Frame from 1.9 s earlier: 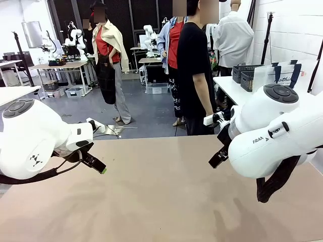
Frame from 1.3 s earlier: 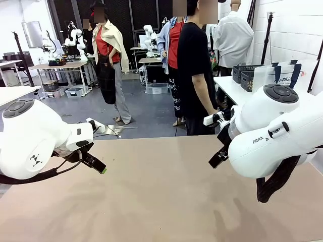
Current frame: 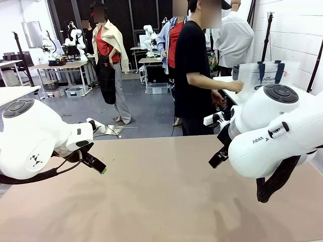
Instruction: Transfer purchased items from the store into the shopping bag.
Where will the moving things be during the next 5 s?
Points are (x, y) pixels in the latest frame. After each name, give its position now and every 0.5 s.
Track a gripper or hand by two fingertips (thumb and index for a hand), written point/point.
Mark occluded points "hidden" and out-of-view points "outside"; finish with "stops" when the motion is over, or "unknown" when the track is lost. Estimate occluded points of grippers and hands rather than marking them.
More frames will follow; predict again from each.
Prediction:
translucent shopping bag with navy handles: (266, 83) (244, 90) (222, 97) (198, 106) (178, 126) (167, 148) (165, 153) (164, 154) stops
hand on the left: (242, 83)/(243, 87) (219, 86)/(220, 90) (196, 90)/(197, 94) (180, 91)/(183, 95) (166, 103)/(168, 112) (153, 115)/(154, 126) (150, 120)/(150, 129) (149, 122)/(148, 131) (148, 125)/(145, 133) (150, 126)/(148, 134) (161, 132)/(158, 140)
hand on the right: (222, 98)/(221, 104) outside outside (203, 104)/(201, 113) (192, 121)/(195, 134) (181, 138)/(185, 152) (188, 138)/(192, 150) (200, 133)/(203, 142) (211, 128)/(213, 134) (207, 123)/(209, 129) (204, 95)/(203, 98)

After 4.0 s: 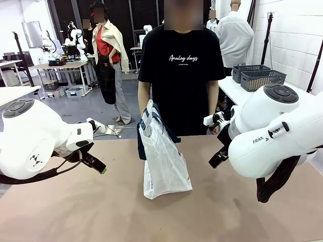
dark gray plastic basket: (263, 81) (263, 81) (263, 81) (263, 81) (263, 81) (263, 81) (263, 81) (263, 81) (264, 77) (263, 75) (256, 79)
brown notebook: (261, 82) (261, 82) (261, 82) (261, 82) hidden hidden (261, 82) (262, 82) (262, 79) (260, 78) (254, 82)
hand on the left: (148, 125)/(145, 133) (150, 126)/(148, 134) (161, 132)/(158, 140) (190, 140)/(186, 147) (216, 134)/(213, 141) (227, 126)/(222, 132) (227, 127)/(218, 131) (226, 128)/(217, 132) (227, 122)/(218, 127) (231, 107)/(225, 113) (238, 86)/(240, 92)
hand on the right: (211, 128)/(213, 134) (207, 123)/(209, 129) (204, 95)/(203, 98) (202, 57)/(200, 55) outside outside (245, 76)/(243, 82) (248, 74)/(246, 79) (247, 70)/(246, 76) (242, 69)/(242, 74) (232, 71)/(234, 75)
robot's left gripper: (104, 172)/(88, 163) (104, 172)/(88, 163) (104, 172)/(88, 163) (106, 173)/(89, 165) (107, 159)/(89, 153) (114, 136)/(94, 133) (115, 134)/(96, 131) (122, 130)/(101, 133) (134, 127)/(112, 132) (138, 126)/(116, 133) (140, 118)/(118, 127)
robot's right gripper: (229, 154)/(212, 166) (229, 154)/(212, 166) (229, 154)/(212, 166) (224, 154)/(207, 165) (220, 139)/(201, 148) (207, 109)/(185, 116) (201, 101)/(179, 109) (194, 95)/(170, 100) (175, 98)/(152, 102) (168, 101)/(146, 105) (170, 104)/(148, 108)

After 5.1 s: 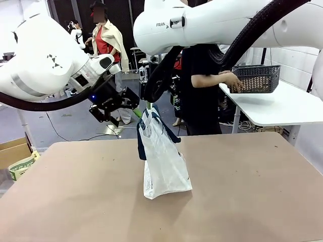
translucent shopping bag with navy handles: (164, 155) (164, 155) (164, 155) (165, 155) (164, 154) (163, 152) (161, 148) (159, 147) (158, 147) (155, 145) (151, 142)
dark gray plastic basket: (255, 79) (252, 92) (247, 105) (243, 119) (247, 132) (249, 141) (256, 153) (260, 157) stops
brown notebook: (252, 83) (248, 95) (243, 107) (238, 121) (241, 131) (241, 139) (245, 150) (248, 153) (248, 152) (244, 119) (235, 87)
black-handled scissors: hidden hidden hidden (246, 123) (247, 140) (249, 152) (258, 168) (262, 173) stops
roll of clear tape: hidden hidden hidden (254, 124) (256, 141) (258, 152) (268, 168) (273, 173) stops
yellow tape measure: hidden hidden hidden (232, 132) (232, 145) (233, 157) (241, 172) (244, 176) (243, 173) stops
white glue stick: hidden hidden hidden hidden hidden (260, 143) (268, 154) (271, 158) stops
hand on the left: (239, 82)/(243, 88) (230, 87)/(233, 97) (221, 92)/(222, 106) (216, 99)/(214, 114) (222, 105)/(218, 122) (222, 114)/(218, 131) (223, 125)/(220, 139) (224, 129)/(222, 142) (224, 128)/(222, 141) (225, 108)/(226, 123) (224, 89)/(226, 105)
hand on the right: (230, 72)/(232, 75) (228, 78)/(229, 83) (226, 85)/(228, 92) (226, 96)/(234, 104) (234, 104)/(243, 113) (234, 110)/(244, 119) (235, 119)/(246, 128) (240, 109)/(243, 116) (246, 135)/(257, 140) (247, 114)/(253, 119) (244, 85)/(242, 92)
robot's left gripper: (141, 116)/(120, 125) (147, 122)/(126, 131) (150, 126)/(130, 134) (149, 128)/(135, 133) (144, 131)/(140, 132) (142, 131)/(142, 131) (137, 131)/(137, 131) (128, 135)/(127, 135) (126, 137)/(125, 137) (120, 133)/(120, 133) (108, 134)/(107, 134)
robot's right gripper: (172, 105)/(149, 109) (176, 110)/(154, 114) (177, 117)/(155, 121) (173, 123)/(159, 125) (167, 125)/(164, 125) (166, 124)/(165, 124) (171, 121)/(171, 121) (181, 119)/(180, 119) (182, 120)/(182, 120) (185, 116)/(185, 116) (192, 116)/(192, 116)

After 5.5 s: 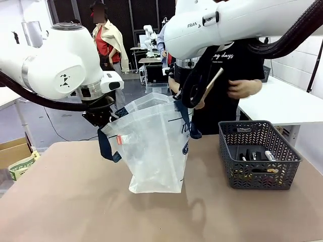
translucent shopping bag with navy handles: (151, 142) (150, 141) (150, 143) (154, 145) (158, 147) stops
brown notebook: (210, 86) hidden hidden hidden (208, 86) hidden (216, 90) (225, 87) (220, 89) hidden (151, 74)
black-handled scissors: (261, 171) (261, 171) (261, 171) (262, 168) (263, 164) (267, 132) (241, 100) (233, 95) (226, 94) hidden hidden
red and black screwdriver: (250, 172) (250, 172) (250, 172) (252, 169) (254, 164) (254, 137) (228, 99) (224, 97) (220, 94) hidden (145, 64)
roll of clear tape: (272, 171) (272, 171) (271, 170) (266, 164) (259, 155) (260, 128) (238, 96) hidden hidden hidden hidden
hand on the left: (208, 89)/(204, 105) outside outside outside outside outside (220, 97)/(227, 107) (222, 95)/(229, 102) (196, 90)/(203, 94) (151, 65)/(154, 73) (148, 56)/(141, 67)
hand on the right: (230, 82)/(229, 89) (258, 157)/(266, 162) (258, 160)/(267, 170) (257, 158)/(266, 167) (255, 154)/(263, 161) (251, 134)/(258, 140) (232, 95)/(229, 103) (233, 91)/(230, 100) (221, 89)/(219, 97) (210, 92)/(208, 99) outside
robot's left gripper: (109, 135)/(108, 134) (106, 133)/(106, 133) (101, 135)/(101, 134) (110, 141)/(109, 141) (116, 140)/(115, 140) stops
robot's right gripper: (190, 116)/(190, 116) (191, 115)/(191, 115) (195, 117)/(195, 117) (193, 114)/(193, 114) (192, 120)/(192, 120) stops

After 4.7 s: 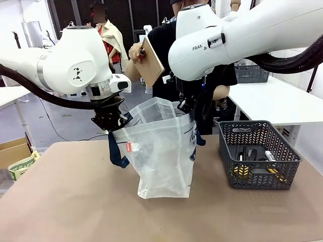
brown notebook: (149, 62) (152, 82) (154, 99) (155, 113) (157, 127) (158, 141) (160, 151) (162, 161) (163, 167) stops
black-handled scissors: hidden hidden hidden hidden hidden hidden hidden hidden (154, 136) (160, 169) (160, 169)
red and black screwdriver: (141, 55) (147, 69) (146, 85) (149, 98) (151, 111) (153, 122) hidden hidden hidden hidden hidden
roll of clear tape: hidden hidden hidden hidden hidden hidden hidden hidden (152, 133) (163, 186) (167, 188)
hand on the left: (141, 49)/(139, 60) (152, 60)/(142, 72) (151, 76)/(140, 89) (153, 89)/(143, 102) (155, 102)/(146, 114) (155, 110)/(148, 122) (148, 101)/(142, 112) (141, 91)/(137, 102) (143, 87)/(142, 97) (180, 94)/(183, 104) (234, 122)/(233, 131)
hand on the right: outside outside outside outside outside outside outside outside (151, 89)/(140, 99) (189, 103)/(192, 115) (243, 151)/(262, 158)

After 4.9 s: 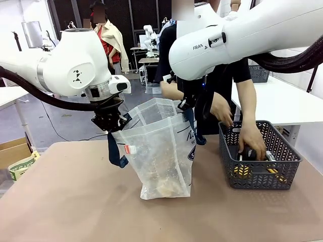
yellow tape measure: (242, 172) (242, 172) (242, 171) (233, 143) (194, 95) (159, 100) (162, 146) (163, 164) stops
white marker with black cap: (241, 159) (244, 161) (244, 163) (233, 138) (192, 90) (157, 74) hidden hidden hidden hidden hidden
yellow utility knife: (274, 173) (274, 173) (273, 171) (267, 155) (259, 134) hidden (150, 89) (148, 98) hidden hidden hidden
black stapler: (252, 156) (255, 156) (257, 156) (257, 143) (256, 124) hidden (155, 79) (152, 90) hidden hidden hidden
hand on the left: (231, 114)/(232, 125) (247, 155)/(237, 159) (248, 159)/(241, 163) (237, 137)/(233, 143) (196, 88)/(193, 96) (158, 72)/(150, 82) (147, 75)/(141, 88) (142, 84)/(139, 97) (146, 89)/(146, 100) (169, 91)/(170, 99) (212, 121)/(211, 128)
hand on the right: (241, 151)/(259, 159) (253, 152)/(272, 157) (252, 154)/(268, 159) (254, 141)/(265, 149) (241, 109)/(243, 120) (202, 90)/(197, 100) (170, 82)/(161, 95) (156, 89)/(147, 105) (151, 86)/(147, 102) (201, 103)/(207, 113) (246, 136)/(256, 140)

